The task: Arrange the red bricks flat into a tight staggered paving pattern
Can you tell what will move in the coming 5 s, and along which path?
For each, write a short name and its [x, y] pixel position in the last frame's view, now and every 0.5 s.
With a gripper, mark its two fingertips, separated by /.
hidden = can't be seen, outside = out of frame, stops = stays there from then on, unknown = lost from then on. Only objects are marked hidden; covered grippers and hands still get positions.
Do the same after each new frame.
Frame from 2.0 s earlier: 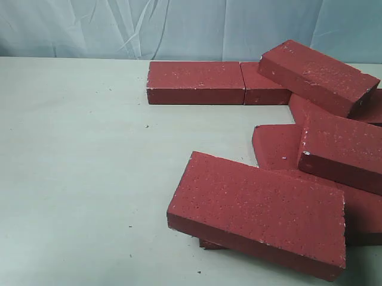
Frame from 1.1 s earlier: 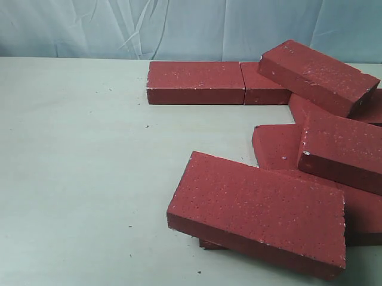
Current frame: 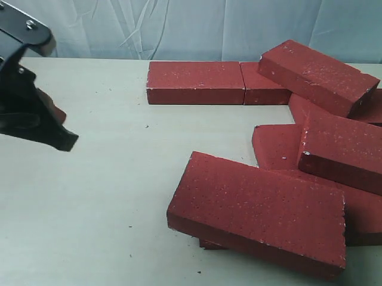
red brick: [258, 213] [258, 213] [257, 210] [254, 195] [251, 180] [192, 126] [165, 116] [173, 120] stops
robot's left gripper: [61, 118]/[61, 118] [113, 180]/[113, 180] [148, 184]/[149, 184] [171, 197]/[171, 198] [168, 176]/[168, 176] [121, 136]/[122, 136] [105, 126]/[105, 126] [118, 126]/[118, 126] [96, 121]/[96, 121] [82, 109]/[83, 109] [86, 109]/[86, 109]
robot's right gripper: outside outside [371, 230]/[371, 230] [342, 235]/[342, 235] [335, 197]/[335, 197] [266, 128]/[266, 128] [228, 116]/[228, 116] [232, 124]/[232, 124] [243, 113]/[243, 113] [209, 105]/[209, 105] [175, 157]/[175, 157]

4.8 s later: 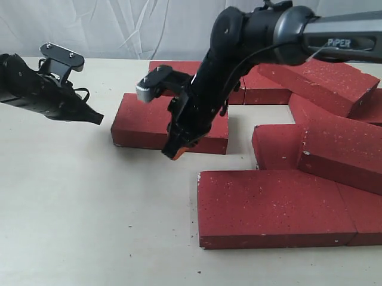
red brick: [171, 123] [172, 122] [173, 120] [177, 116] [179, 117] [191, 117] [194, 117] [195, 117] [198, 116] [199, 113] [201, 114]
robot's left gripper: [84, 111]/[85, 111] [95, 107]/[95, 107] [106, 113]/[106, 113] [122, 109]/[122, 109] [123, 110]/[124, 110] [134, 105]/[134, 105] [134, 110]/[134, 110] [138, 120]/[139, 120] [142, 121]/[143, 121] [148, 115]/[148, 115] [148, 118]/[149, 119]
robot's right gripper: [170, 154]/[170, 154] [180, 157]/[180, 157] [185, 143]/[185, 143] [190, 135]/[190, 135] [191, 131]/[191, 131] [191, 129]/[191, 129] [193, 141]/[193, 141] [206, 144]/[206, 144] [210, 143]/[210, 143] [214, 139]/[214, 139] [220, 137]/[220, 137]

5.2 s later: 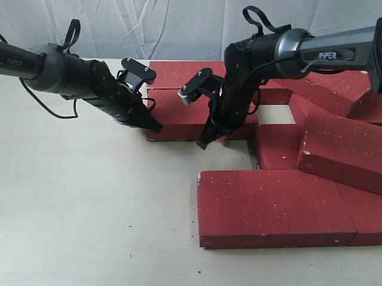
red brick: [202, 115] [203, 114] [214, 114] [222, 114] [223, 115] [229, 114] [245, 114] [249, 114] stops
robot's left gripper: [148, 123]/[148, 123] [148, 119]/[148, 119] [159, 122]/[159, 122] [167, 122]/[167, 122] [154, 119]/[155, 119] [173, 120]/[173, 120] [193, 121]/[194, 121] [197, 122]/[197, 122] [164, 102]/[165, 102] [186, 90]/[186, 90] [204, 109]/[205, 109]
robot's right gripper: [220, 137]/[220, 137] [227, 123]/[227, 123] [248, 111]/[248, 111] [262, 95]/[262, 95] [254, 103]/[254, 103] [255, 104]/[255, 104] [255, 104]/[255, 104] [255, 104]/[255, 104] [246, 97]/[246, 97] [269, 91]/[269, 91] [374, 81]/[374, 81]

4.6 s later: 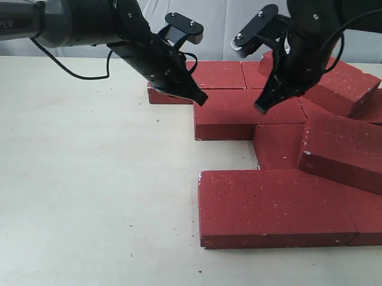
red brick: [363, 154] [363, 154] [363, 154] [363, 154] [363, 154] [365, 141] [312, 114] [235, 102] [174, 111] [122, 131] [112, 150]
robot's left gripper: [192, 96]/[192, 96] [216, 111]/[216, 111] [248, 127]/[248, 127] [266, 132]/[266, 132] [300, 145]/[300, 146] [308, 144]/[308, 144] [236, 128]/[236, 128] [165, 116]/[166, 116] [83, 106]/[83, 106] [51, 128]/[52, 128] [36, 141]/[36, 141]
robot's right gripper: [288, 92]/[288, 92] outside outside outside outside outside [363, 103]/[363, 103] [298, 89]/[298, 89] [217, 113]/[217, 113] [184, 139]/[184, 139] [220, 139]/[220, 139]

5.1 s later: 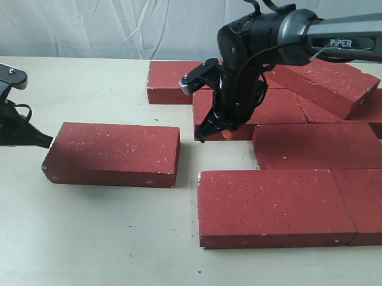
red brick: [112, 154] [112, 154] [112, 154] [112, 154] [113, 154] [117, 159] [122, 163] [126, 159] [129, 159] stops
robot's left gripper: [34, 133]/[34, 133] [13, 96]/[13, 96] [7, 132]/[8, 132] [39, 139]/[39, 139] [53, 143]/[53, 143] [63, 151]/[64, 151] [68, 164]/[68, 164] [69, 156]/[69, 156] [69, 153]/[69, 153] [66, 157]/[67, 157] [66, 151]/[66, 151]
robot's right gripper: [227, 136]/[227, 136] [200, 132]/[200, 132] [193, 128]/[193, 128] [190, 138]/[190, 138] [188, 141]/[188, 141] [182, 149]/[182, 149] [192, 146]/[192, 146] [200, 144]/[200, 144] [200, 139]/[200, 139] [214, 137]/[214, 137] [164, 186]/[164, 186]

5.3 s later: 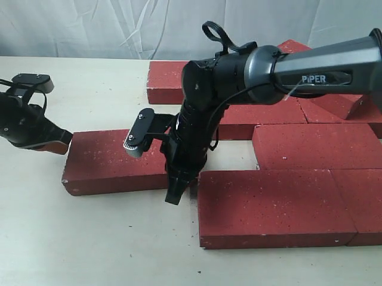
red brick: [133, 160] [133, 160] [133, 160] [133, 160] [137, 158] [141, 158] [142, 158] [149, 157] [161, 156] [171, 155] [186, 155]
robot's left gripper: [67, 150]/[67, 151] [66, 148]/[66, 148] [66, 144]/[66, 144] [71, 143]/[71, 143] [77, 138]/[78, 138] [73, 133]/[73, 133] [67, 149]/[67, 149] [90, 154]/[90, 154] [100, 149]/[100, 149] [109, 146]/[109, 146] [123, 147]/[123, 147]
robot's right gripper: [173, 186]/[173, 186] [177, 188]/[177, 188] [207, 142]/[207, 142] [205, 141]/[205, 141] [209, 154]/[209, 154] [217, 139]/[217, 139] [168, 155]/[168, 155] [192, 158]/[192, 158] [233, 129]/[233, 129] [254, 115]/[254, 115] [253, 115]/[253, 115]

